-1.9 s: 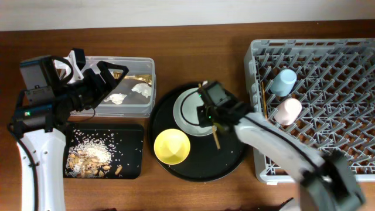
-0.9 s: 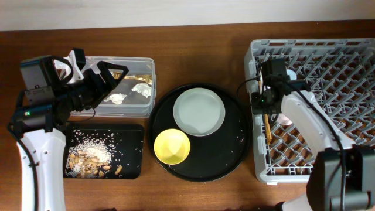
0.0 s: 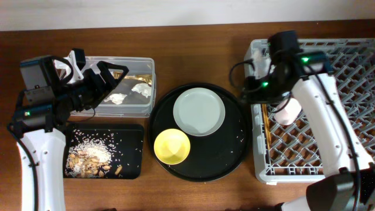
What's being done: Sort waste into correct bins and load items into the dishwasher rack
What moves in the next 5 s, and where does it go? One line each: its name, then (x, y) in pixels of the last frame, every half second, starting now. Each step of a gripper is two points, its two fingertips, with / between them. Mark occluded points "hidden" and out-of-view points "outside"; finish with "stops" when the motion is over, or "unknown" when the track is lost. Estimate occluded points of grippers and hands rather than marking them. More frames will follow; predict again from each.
yellow bowl: (172, 147) (172, 147) (172, 147) (172, 147) (173, 143) (207, 117) (292, 94) (320, 54) (327, 50) (334, 56) (339, 59)
robot's right gripper: (238, 100)/(247, 100) (171, 147)/(181, 140) (152, 157)/(164, 146) (157, 160)/(163, 154) (160, 155)/(160, 154) (182, 134)/(182, 134) (285, 87)/(285, 87) (311, 48)/(311, 48) (334, 55)/(334, 55) (342, 56)/(343, 56) (342, 56)/(342, 56)

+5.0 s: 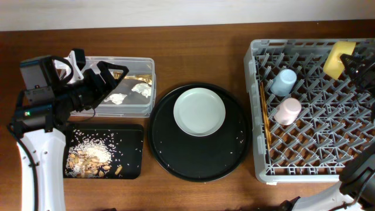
yellow bowl: (339, 59) (326, 55) (322, 55) (316, 56) (313, 57) (312, 58) (305, 61) stops
robot's right gripper: (342, 56)/(342, 56) (329, 50)/(329, 50) (323, 51)/(323, 51) (316, 52)/(316, 52) (312, 54)/(312, 54) (332, 58)/(330, 61) (352, 49)/(351, 50) (322, 13)/(319, 16) outside (338, 30)/(347, 38) (283, 59)/(300, 62)

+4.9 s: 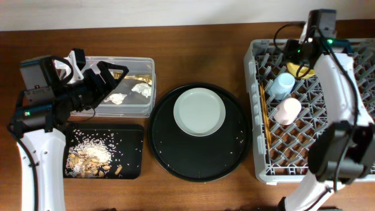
yellow bowl: (305, 61) (305, 61) (307, 62) (313, 61) (321, 60) (314, 67) (316, 65) (318, 63) (319, 62) (319, 62) (316, 62)
robot's right gripper: (285, 55)/(302, 58) (285, 62)/(296, 64) (290, 66)/(290, 66) (301, 52)/(301, 52) (311, 54)/(311, 54) (298, 71)/(298, 71) (293, 72)/(300, 73) (295, 70)/(303, 71) (300, 54)/(314, 55) (297, 57)/(310, 58) (302, 61)/(302, 61)

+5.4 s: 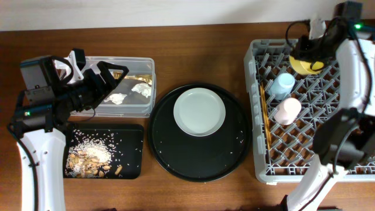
yellow bowl: (308, 59) (314, 48) (310, 60) (316, 69) (323, 81) (320, 85) hidden (320, 85) stops
robot's right gripper: (290, 53)/(291, 53) (316, 44)/(316, 44) (308, 59)/(308, 59) (311, 64)/(311, 64) (337, 88)/(338, 96) (347, 81)/(356, 93) (234, 85)/(265, 85) (201, 111)/(213, 109) (207, 113)/(218, 111) (219, 109)/(228, 108) (222, 112)/(223, 112)

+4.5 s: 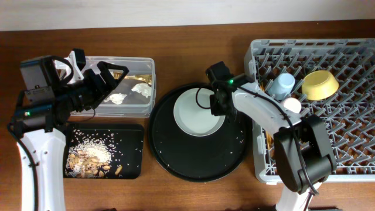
pale grey plate: (199, 112) hidden hidden hidden hidden (336, 114) (333, 114) (325, 118) (347, 107) (341, 109) (332, 112)
robot's right gripper: (219, 109)/(228, 109) (222, 112)/(223, 112) (277, 89)/(277, 89) outside outside (359, 96)/(360, 96) (361, 91)/(361, 91) (351, 98)/(351, 98) (369, 86)/(369, 86) (358, 90)/(358, 90) (345, 95)/(354, 91)

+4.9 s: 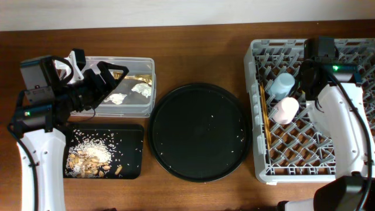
pale grey plate: (333, 111) (331, 116) (329, 120) stops
robot's right gripper: (348, 94)/(354, 92) (333, 99)/(349, 92) (271, 89)/(299, 82) (264, 88)/(291, 81) (271, 85)/(301, 75) (283, 121)/(328, 98) (285, 182)/(331, 156) (255, 136)/(292, 119) (242, 139)/(270, 124) (246, 137)/(275, 124) (246, 137)/(275, 124)

